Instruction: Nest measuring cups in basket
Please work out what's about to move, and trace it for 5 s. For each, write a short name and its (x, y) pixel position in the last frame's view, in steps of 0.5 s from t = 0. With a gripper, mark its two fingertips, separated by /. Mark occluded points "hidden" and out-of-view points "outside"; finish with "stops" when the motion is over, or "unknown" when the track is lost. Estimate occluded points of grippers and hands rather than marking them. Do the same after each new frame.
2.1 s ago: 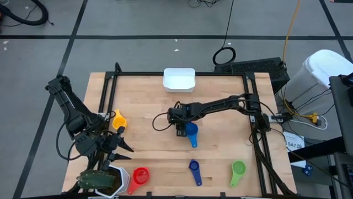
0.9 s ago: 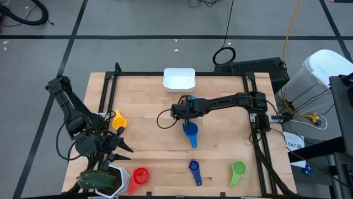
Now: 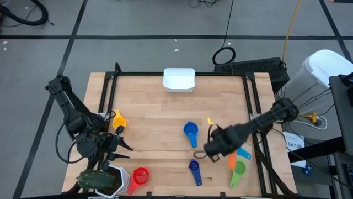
orange measuring cup: (232, 157) (240, 179) (238, 180) (237, 178) (236, 178) (236, 178) (236, 178) (236, 177) (237, 176) (222, 158) (218, 150)
teal measuring cup: (238, 150) (249, 174) (247, 175) (244, 174) (243, 174) (242, 174) (242, 173) (243, 171) (244, 169) (225, 151) (221, 143)
robot's right gripper: (226, 151)/(226, 151) (237, 170)/(237, 170) (235, 172)/(235, 172) (234, 171)/(234, 171) (233, 171)/(234, 171) (231, 172)/(236, 170) (229, 171)/(236, 169) (229, 171)/(236, 168) (231, 169)/(231, 169) (215, 153)/(215, 153) (212, 146)/(213, 145)

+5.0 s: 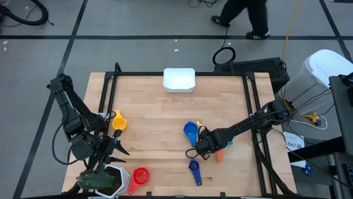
robot's left gripper: (130, 156)/(126, 163) (130, 156)/(126, 163) (131, 156)/(128, 163) (131, 156)/(128, 163) (134, 152)/(131, 159) (135, 147)/(133, 154) (134, 130)/(134, 136) (121, 118)/(122, 124) (116, 127)/(115, 132) (118, 129)/(117, 134) (120, 128)/(121, 133)
robot's right gripper: (212, 146)/(213, 145) (211, 147)/(216, 142) (209, 147)/(215, 141) (205, 139)/(210, 134) (199, 153)/(203, 148) (195, 153)/(198, 146) (183, 141)/(185, 133) (185, 148)/(188, 140) (186, 149)/(188, 141) (184, 143)/(186, 134) (189, 141)/(190, 132)

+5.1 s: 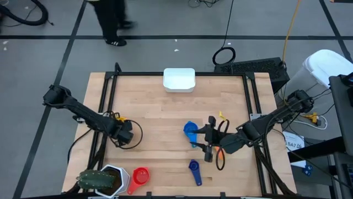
yellow measuring cup: (119, 121) (119, 122) hidden (154, 118) (156, 125) (157, 131) (162, 133) (179, 127) (186, 122) (189, 121) (190, 123)
robot's left gripper: (120, 127)/(121, 132) (128, 131)/(129, 132) (141, 128)/(142, 129) (162, 123)/(162, 123) (165, 129)/(165, 130) (158, 136)/(158, 137) (166, 144)/(166, 145) (180, 136)/(180, 138) (187, 131)/(187, 132) (189, 130)/(188, 131) (189, 133)/(189, 134)
robot's right gripper: (191, 142)/(192, 132) (191, 136)/(192, 127) (191, 136)/(193, 127) (192, 136)/(194, 127) (184, 123)/(186, 116) (183, 121)/(185, 114) (184, 123)/(186, 116) (192, 118)/(194, 111) (207, 109)/(211, 102) (203, 110)/(207, 104) (200, 111)/(204, 104)

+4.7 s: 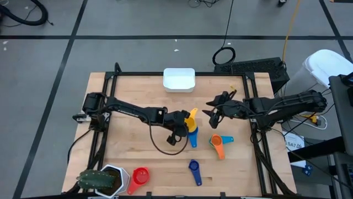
robot's left gripper: (190, 132)/(189, 133) (190, 133)/(189, 134) (190, 132)/(189, 134) (190, 131)/(189, 134) (192, 128)/(189, 135) (187, 135)/(185, 141) (187, 137)/(186, 141) (186, 140)/(185, 145) (181, 139)/(180, 143) (179, 143)/(178, 147) (180, 145)/(179, 150)
robot's right gripper: (202, 111)/(206, 104) (200, 111)/(203, 104) (199, 110)/(202, 104) (199, 110)/(202, 104) (199, 110)/(202, 104) (199, 111)/(202, 105) (199, 111)/(202, 105) (197, 116)/(199, 110) (189, 123)/(190, 116) (186, 120)/(185, 114) (183, 118)/(182, 112)

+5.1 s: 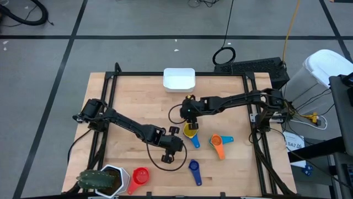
yellow measuring cup: (190, 127) (190, 128) (188, 133) (188, 133) (188, 133) (188, 133) (189, 133) (189, 134) (190, 136) (190, 138) (190, 140)
light blue measuring cup: (192, 134) (185, 132) (183, 128) (183, 128) (183, 128) (182, 129) (181, 129) (181, 130) (181, 132) (182, 135) (183, 138)
robot's left gripper: (180, 145)/(179, 150) (181, 145)/(179, 150) (181, 144)/(180, 148) (180, 120)/(180, 124) (175, 115)/(176, 119) (174, 115)/(175, 119) (176, 115)/(177, 119) (176, 116)/(177, 120) (175, 121)/(176, 125) (173, 126)/(174, 130) (172, 128)/(173, 132)
robot's right gripper: (184, 118)/(183, 112) (200, 119)/(200, 113) (198, 112)/(199, 106) (204, 121)/(204, 115) (201, 129)/(200, 123) (200, 134)/(199, 128) (199, 135)/(199, 129) (201, 139)/(200, 133) (199, 139)/(199, 133) (200, 142)/(199, 137) (197, 142)/(197, 142)

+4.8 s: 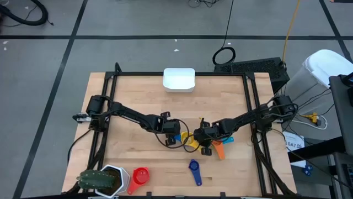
yellow measuring cup: (190, 140) (190, 140) (190, 140) (189, 139) (188, 137) (186, 130) (185, 124) stops
light blue measuring cup: (183, 138) (183, 138) (183, 138) (183, 138) (183, 138) (181, 134) (180, 131) stops
robot's right gripper: (197, 143)/(197, 141) (197, 130)/(197, 130) (195, 142)/(195, 142) (190, 158)/(190, 158) (184, 151)/(184, 151) (182, 142)/(182, 142) (180, 135)/(180, 135) (184, 135)/(184, 135) (194, 122)/(194, 122) (197, 121)/(196, 115) (195, 124)/(194, 115)

